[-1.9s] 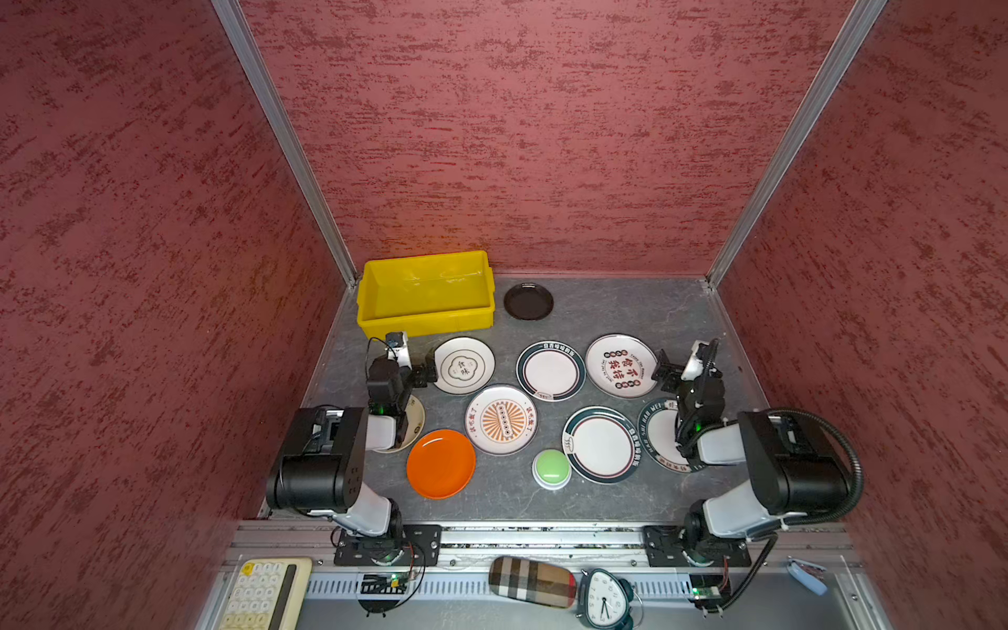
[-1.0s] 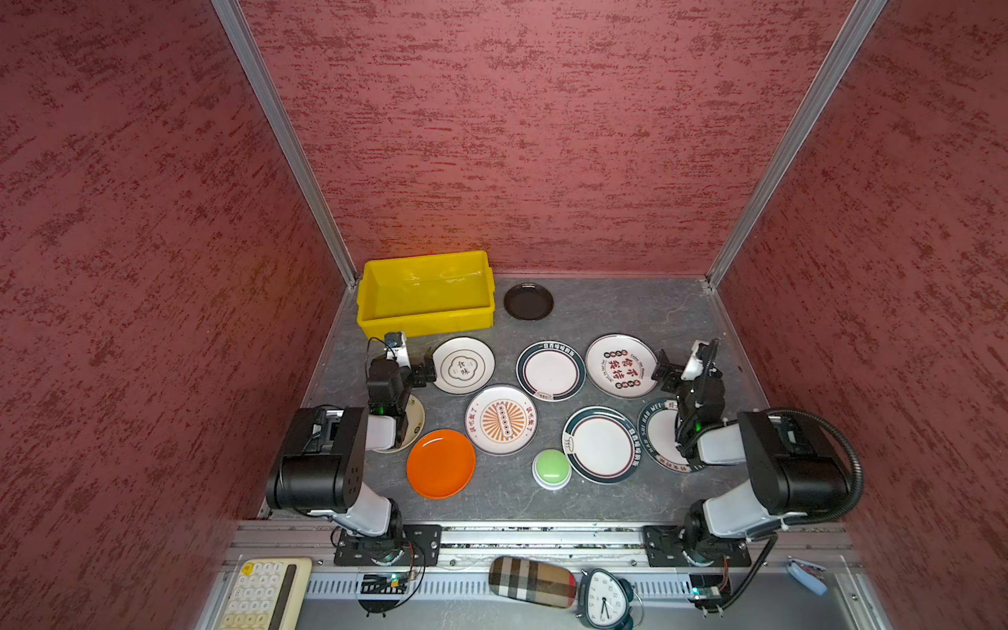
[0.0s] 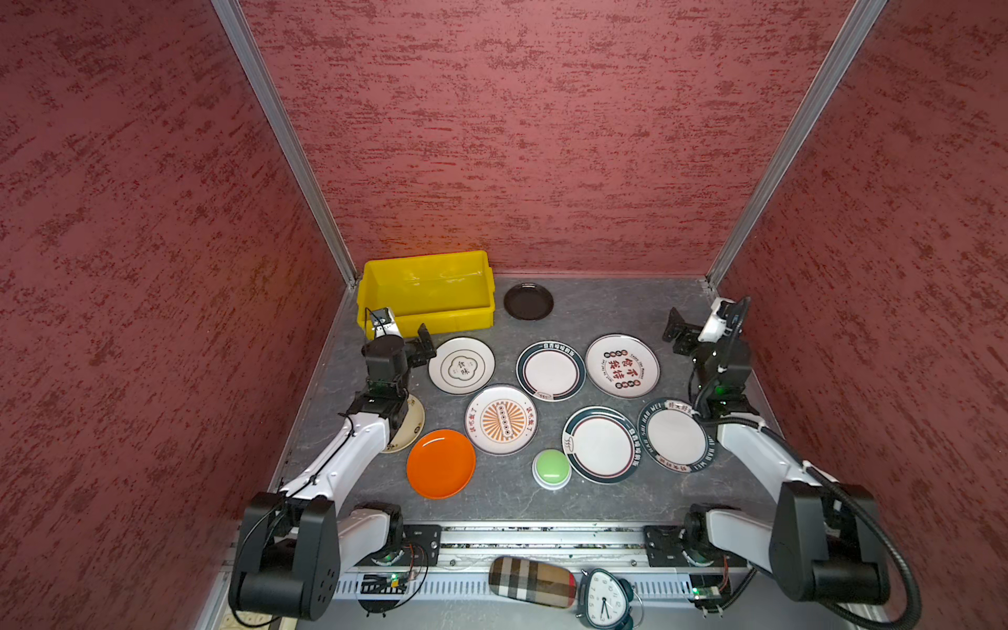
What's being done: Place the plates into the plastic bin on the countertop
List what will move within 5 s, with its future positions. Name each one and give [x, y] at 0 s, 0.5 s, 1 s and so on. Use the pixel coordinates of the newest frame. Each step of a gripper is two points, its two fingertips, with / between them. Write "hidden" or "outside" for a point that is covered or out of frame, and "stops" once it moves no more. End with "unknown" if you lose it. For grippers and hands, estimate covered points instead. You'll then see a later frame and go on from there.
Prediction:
white plate with red characters: [622, 364] [622, 364] [622, 364] [622, 364] [621, 364] [619, 360] [628, 354] [628, 344] [598, 347] [576, 347] [564, 347]
robot's left gripper: [384, 337]/[423, 326] [433, 347]/[469, 340] [453, 355]/[489, 353] [453, 354]/[489, 354] [451, 358]/[487, 357] [452, 359]/[487, 359] [453, 361]/[489, 360] [461, 359]/[496, 361] [498, 359]/[527, 357] [517, 358]/[544, 354] [530, 357]/[542, 354]
robot's right gripper: [674, 310]/[713, 319] [642, 326]/[673, 338] [642, 354]/[671, 370] [639, 370]/[665, 386] [644, 375]/[655, 383] [654, 370]/[656, 372] [663, 357]/[664, 358] [664, 353]/[665, 354] [637, 355]/[638, 356] [611, 352]/[611, 353] [607, 357]/[607, 358]

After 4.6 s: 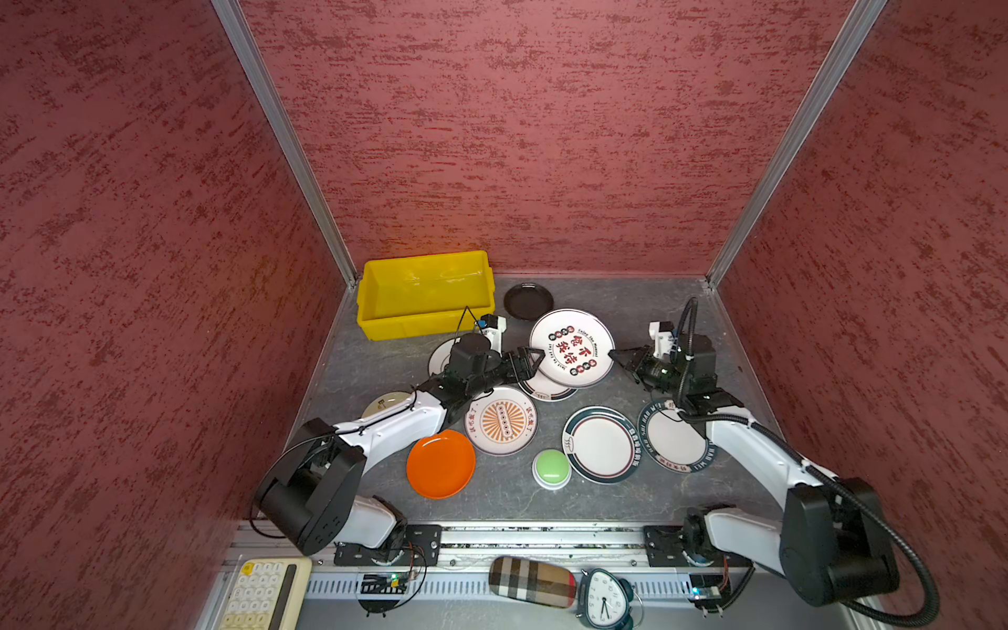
white plate with red characters: [572, 346] [562, 348] [552, 349] [529, 339] [454, 285] [414, 291] [419, 288] [432, 296] stops
robot's left gripper: [519, 358]/[544, 354] [533, 356]/[541, 353] [534, 362]/[536, 361] [495, 338]/[497, 338] [423, 293]/[425, 291] [386, 300]/[388, 298] [393, 294]/[395, 293] [402, 299]/[407, 295] [395, 300]/[424, 283] [397, 305]/[431, 288] [416, 362]/[448, 343]
robot's right gripper: [609, 352]/[610, 353] [606, 357]/[606, 358] [599, 352]/[612, 367] [603, 368]/[618, 383] [606, 372]/[623, 385] [609, 370]/[630, 383] [603, 372]/[625, 387] stops

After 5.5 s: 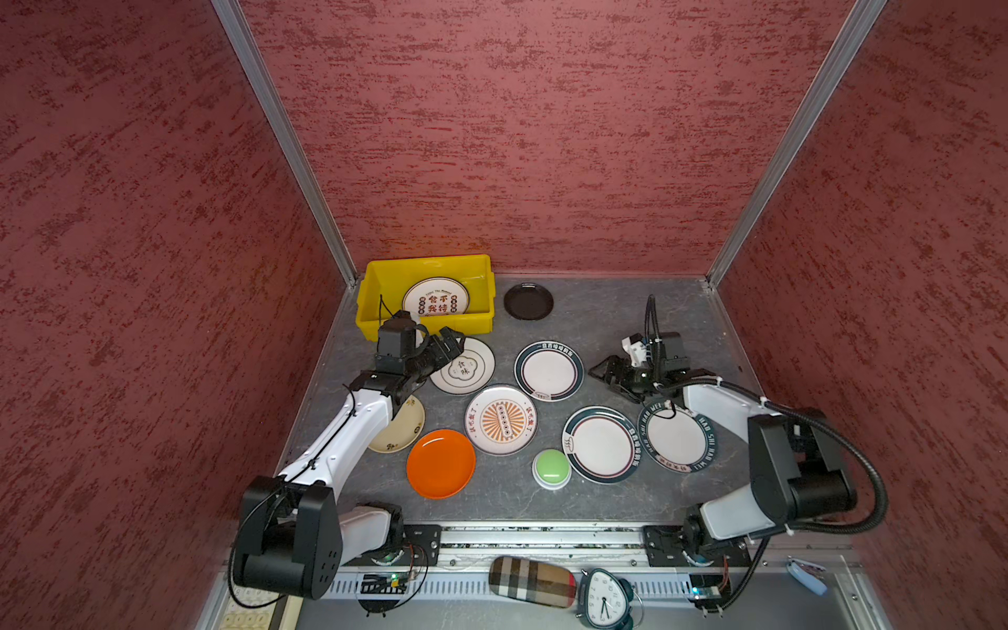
white plate with dark green rim: [550, 370] [550, 370] [550, 370] [550, 370] [550, 370] [551, 364] [555, 354] [558, 344] [558, 341] [555, 343] [543, 340]
robot's left gripper: [437, 356]/[463, 336] [443, 351]/[469, 332] [448, 359]/[473, 339] [448, 358]/[474, 338] [447, 357]/[472, 337] [446, 354]/[471, 334] [451, 354]/[476, 334] [488, 352]/[512, 336] [510, 342]/[522, 333] [523, 344]/[524, 342] [518, 347]/[519, 346]
robot's right gripper: [590, 371]/[609, 385] [588, 368]/[597, 376] [584, 368]/[590, 375] [578, 370]/[584, 376] [579, 371]/[580, 372] [581, 367]/[582, 368] [585, 348]/[586, 349] [588, 348]/[589, 349] [589, 345]/[590, 346] [586, 346]/[587, 347] [578, 338]/[588, 352]

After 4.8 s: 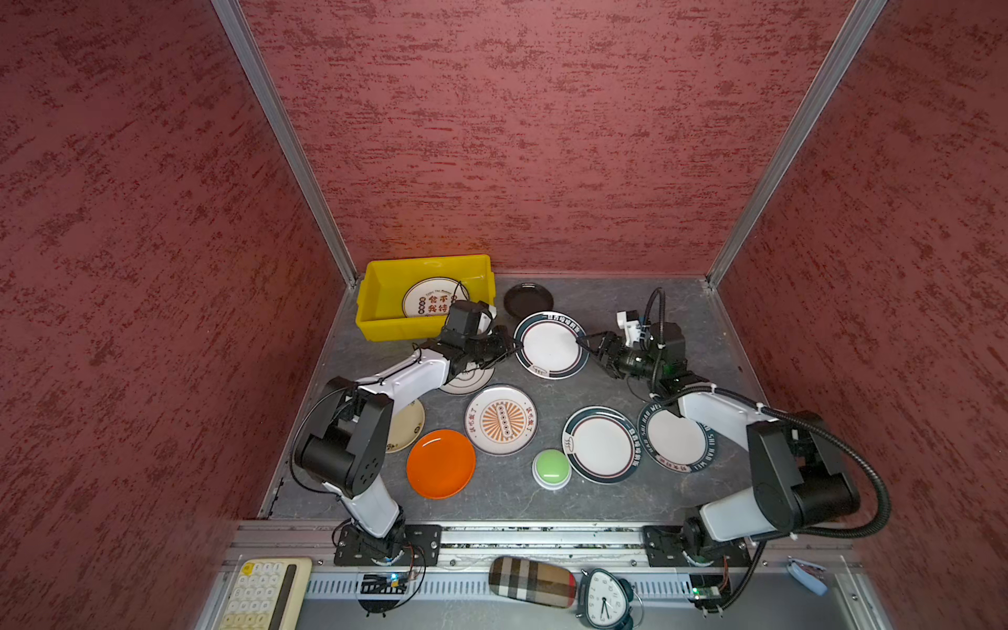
white plate with dark green rim: [551, 345] [531, 332] [511, 319] [494, 308] [459, 279] [433, 276] [427, 287] [428, 292] [431, 294] stops
robot's left gripper: [521, 346]/[522, 345] [505, 338]/[506, 337] [475, 320]/[476, 319] [465, 316]/[466, 315] [428, 287]/[429, 286] [400, 291]/[401, 290] [404, 291]/[405, 290] [409, 299]/[410, 299] [402, 300]/[418, 288] [403, 301]/[431, 284] [417, 313]/[446, 294]
robot's right gripper: [578, 339]/[587, 352] [587, 326]/[601, 338] [598, 329]/[614, 342] [615, 338]/[631, 348] [612, 349]/[633, 353] [613, 359]/[636, 359] [603, 357]/[624, 360] [600, 343]/[622, 347] [596, 340]/[619, 346] [595, 349]/[622, 356] [602, 376]/[633, 386]

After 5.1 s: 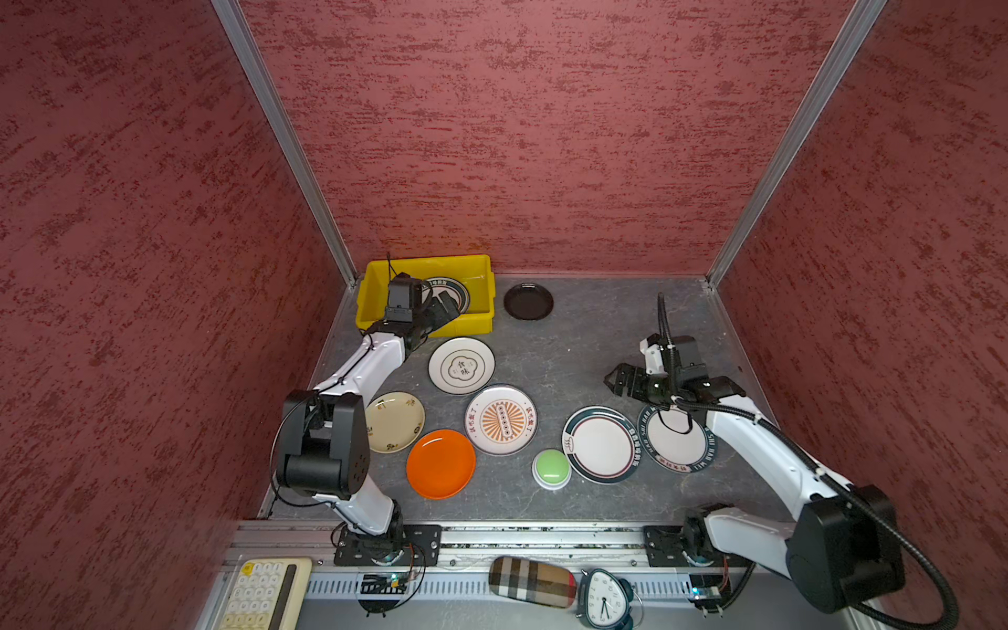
white plate with dark green rim: [602, 444] [602, 444] [602, 444] [603, 443] [601, 441] [598, 441] [595, 438] [592, 429] [590, 410] [588, 390] [584, 362]
robot's left gripper: [425, 320]/[454, 302] [429, 333]/[460, 316] [425, 339]/[457, 322] [425, 339]/[454, 320] [426, 337]/[455, 319] [426, 338]/[455, 319] [425, 340]/[454, 321] [425, 340]/[454, 321] [425, 338]/[454, 319] [435, 342]/[462, 323] [468, 350]/[493, 333]
robot's right gripper: [605, 381]/[636, 391] [614, 409]/[646, 425] [612, 435]/[641, 454] [614, 447]/[638, 463] [615, 450]/[638, 466] [616, 449]/[633, 463] [617, 448]/[626, 457] [620, 444]/[622, 446] [621, 421]/[622, 422] [617, 403]/[618, 404] [613, 369]/[614, 370]

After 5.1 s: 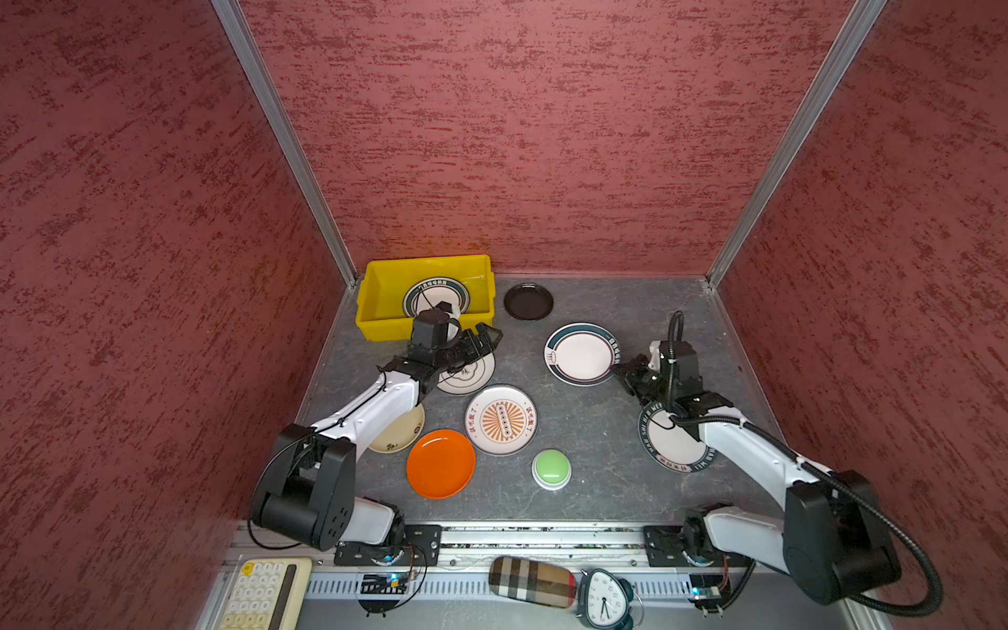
white plate with dark green rim: [583, 354] [572, 340] [567, 339] [562, 339] [556, 341] [529, 324] [477, 296] [444, 281] [439, 287] [434, 293] [433, 296]
robot's left gripper: [476, 349]/[501, 334] [498, 341]/[525, 327] [520, 336]/[535, 327] [532, 327]/[534, 327] [525, 329]/[527, 328] [498, 316]/[499, 315] [442, 289]/[444, 289] [408, 276]/[409, 275] [394, 283]/[396, 282] [404, 287]/[405, 286] [402, 287]/[412, 281]
robot's right gripper: [612, 367]/[612, 368] [603, 353]/[603, 354] [598, 352]/[598, 353] [593, 350]/[593, 351] [588, 338]/[594, 358] [589, 343]/[600, 363] [597, 352]/[612, 371] [604, 361]/[620, 380] [611, 365]/[628, 386] [612, 371]/[628, 394] [611, 372]/[627, 396]

